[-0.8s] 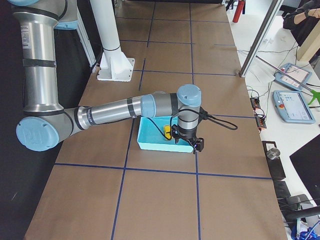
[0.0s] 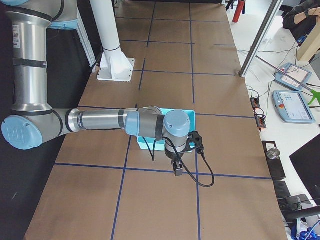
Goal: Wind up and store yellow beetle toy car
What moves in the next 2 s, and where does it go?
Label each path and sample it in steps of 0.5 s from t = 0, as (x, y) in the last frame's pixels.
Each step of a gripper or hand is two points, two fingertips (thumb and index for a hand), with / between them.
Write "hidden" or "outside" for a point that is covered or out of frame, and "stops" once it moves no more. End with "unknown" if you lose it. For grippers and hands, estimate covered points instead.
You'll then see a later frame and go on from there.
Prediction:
hand: (318, 11)/(319, 16) (317, 13)/(318, 18) (317, 15)/(318, 20) (312, 24)/(312, 29) (303, 40)/(301, 45)
robot's right gripper: (171, 153)/(176, 172) (174, 154)/(171, 172) (172, 155)/(168, 173) stops

